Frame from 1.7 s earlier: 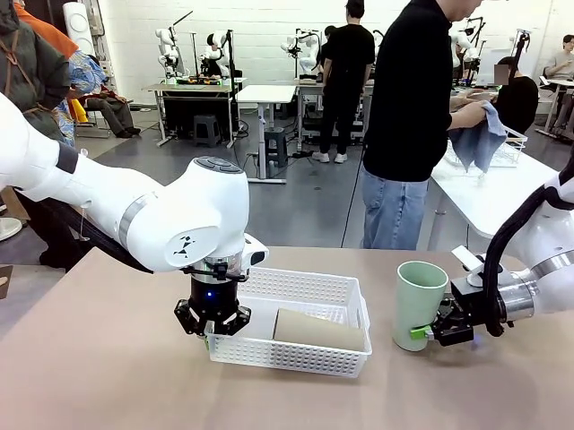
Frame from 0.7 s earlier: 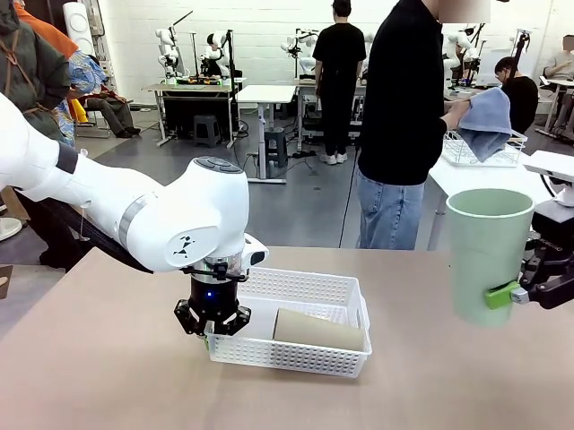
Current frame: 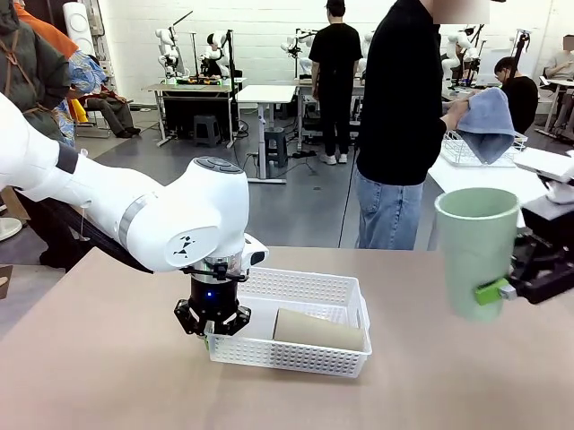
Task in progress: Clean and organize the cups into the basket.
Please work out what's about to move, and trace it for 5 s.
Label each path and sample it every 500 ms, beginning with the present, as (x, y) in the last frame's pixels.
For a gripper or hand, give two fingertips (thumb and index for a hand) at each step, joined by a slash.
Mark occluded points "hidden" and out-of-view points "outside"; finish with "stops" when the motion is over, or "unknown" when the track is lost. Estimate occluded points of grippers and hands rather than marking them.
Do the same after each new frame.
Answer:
mint green cup: (476, 253) (393, 232) (342, 239) (321, 253) (315, 272) (316, 288) (316, 293) (308, 305) (310, 305) stops
blue cloth: (486, 124) hidden hidden (480, 121) (478, 125) hidden hidden hidden (473, 136) (474, 140) (478, 147)
hand on the right: (466, 100)/(472, 104) (466, 100)/(472, 104) outside outside outside (466, 97)/(475, 102) (464, 94)/(473, 101) (471, 95)/(480, 102) outside (492, 99)/(502, 109) (488, 131)/(502, 139)
robot's right gripper: (445, 267)/(472, 296) (389, 242)/(394, 264) (349, 256)/(349, 274) (331, 266)/(329, 281) (324, 285)/(322, 298) (326, 301)/(324, 314) (324, 304)/(325, 320) (324, 302)/(325, 319) (329, 265)/(334, 284) (450, 230)/(477, 259) (505, 273)/(533, 300)

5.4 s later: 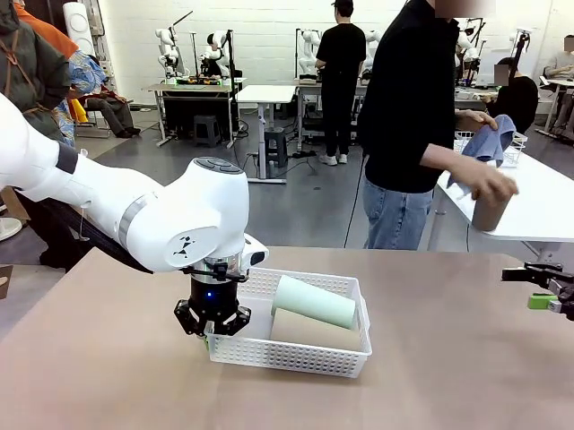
brown cup: (491, 205) (433, 294) (434, 298) stops
blue cloth: (483, 149) (483, 155) (478, 147) (466, 140) (446, 134) (435, 130) (446, 133) (468, 145) (487, 160) (493, 155) (499, 149)
hand on the right: (475, 197)/(507, 199) (414, 271)/(430, 271) (478, 232)/(496, 227) (483, 172)/(494, 170) (457, 133)/(462, 140) (443, 110)/(445, 123) (459, 110)/(462, 123) (487, 108)/(493, 119) (507, 103)/(513, 111) (530, 111)/(536, 120) (552, 122)/(557, 133)
hand on the left: (490, 121)/(496, 128) (491, 124)/(498, 133) (483, 118)/(489, 126) (469, 110)/(476, 116) (450, 104)/(458, 109) (441, 100)/(449, 105) (451, 101)/(459, 106) (470, 103)/(478, 108) (487, 104)/(495, 108) (493, 103)/(501, 103) (498, 104)/(506, 99)
robot's right gripper: (503, 277)/(527, 301) (503, 277)/(527, 301) (503, 277)/(527, 301) (503, 277)/(527, 301) (503, 277)/(527, 301) (486, 289)/(507, 312) (467, 289)/(482, 309) (451, 290)/(464, 310) (437, 295)/(449, 316) (421, 298)/(434, 319) (418, 302)/(432, 324)

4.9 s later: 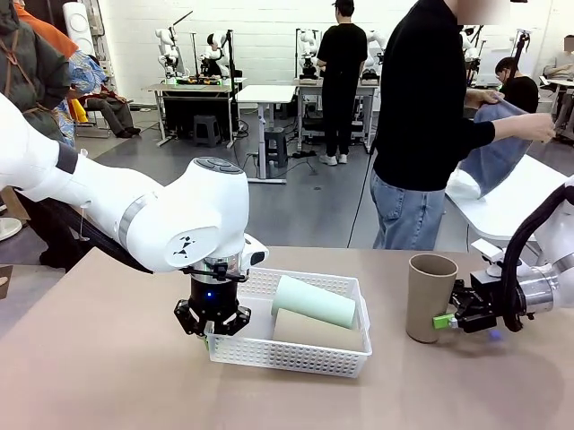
brown cup: (430, 298) (430, 303) (434, 302) (454, 283) (507, 221) (508, 199) (465, 198) (405, 229) (355, 264) (342, 269) (338, 272)
blue cloth: (496, 146) (512, 160) (521, 175) (518, 189) (518, 192) (518, 192) (521, 196) stops
hand on the right: (549, 120)/(554, 131) (565, 129)/(567, 140) (563, 152)/(567, 161) (519, 202)/(531, 202) outside outside outside (535, 208)/(549, 205) (452, 219)/(456, 223) outside outside
hand on the left: (496, 101)/(503, 97) (508, 115)/(517, 109) (514, 128)/(524, 124) outside (484, 161)/(489, 166) (491, 151)/(503, 145) outside outside outside outside outside
robot's right gripper: (419, 301)/(433, 322) (409, 312)/(422, 329) (411, 320)/(419, 329) (421, 301)/(438, 320) (479, 228)/(500, 239) (481, 221)/(500, 230) (473, 217)/(487, 231) (409, 245)/(414, 266) (364, 281)/(369, 299) (352, 284)/(356, 300) (351, 284)/(356, 301)

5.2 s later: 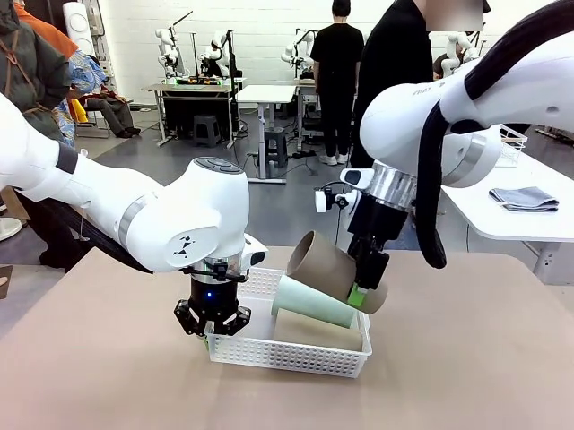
brown cup: (336, 273) (323, 283) (317, 291) (316, 295) (318, 297) stops
hand on the right: outside (431, 236)/(440, 239) (431, 249)/(443, 253) (428, 248)/(440, 252) (420, 243)/(430, 247) (415, 240)/(425, 245) (414, 238)/(425, 243) (416, 238)/(426, 244) stops
robot's right gripper: (346, 286)/(351, 303) (332, 293)/(338, 310) (325, 304)/(330, 320) (326, 301)/(332, 320) (327, 297)/(333, 316) (380, 263)/(392, 284) (434, 282)/(458, 308) (446, 284)/(469, 309) stops

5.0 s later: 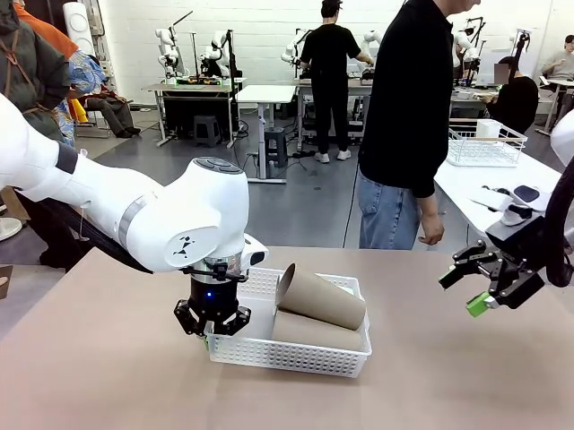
mint green cup: (316, 303) (316, 303) (316, 303) (316, 303) (316, 303) (299, 302) (234, 291) (180, 282) (154, 282) stops
brown cup: (320, 297) (320, 297) (320, 297) (320, 297) (320, 297) (300, 297) (233, 288) (178, 278) (151, 279) stops
brown cup: (316, 334) (316, 334) (316, 334) (316, 334) (316, 334) (293, 334) (222, 323) (166, 312) (138, 312) stops
white plastic basket: (290, 322) (290, 322) (290, 322) (290, 322) (290, 322) (268, 321) (200, 309) (145, 300) (119, 302) stops
robot's left gripper: (213, 349)/(210, 348) (213, 349)/(210, 348) (213, 349)/(210, 348) (213, 349)/(210, 348) (213, 349)/(210, 348) (206, 348)/(203, 347) (123, 334)/(120, 334) (69, 328)/(66, 328) (41, 334)/(38, 333) (40, 331)/(38, 331) (58, 328)/(27, 322)
robot's right gripper: (444, 286)/(468, 311) (493, 292)/(524, 280) (556, 297)/(572, 257) outside outside stops

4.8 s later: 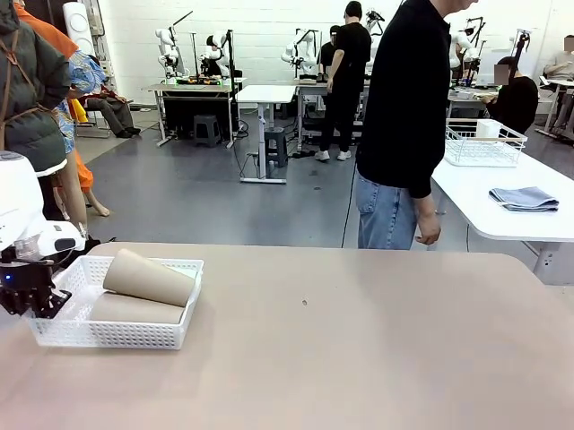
robot's left gripper: (57, 330)/(22, 324) (65, 324)/(21, 317) (64, 323)/(19, 315) (52, 306)/(6, 299) outside outside outside outside outside outside outside

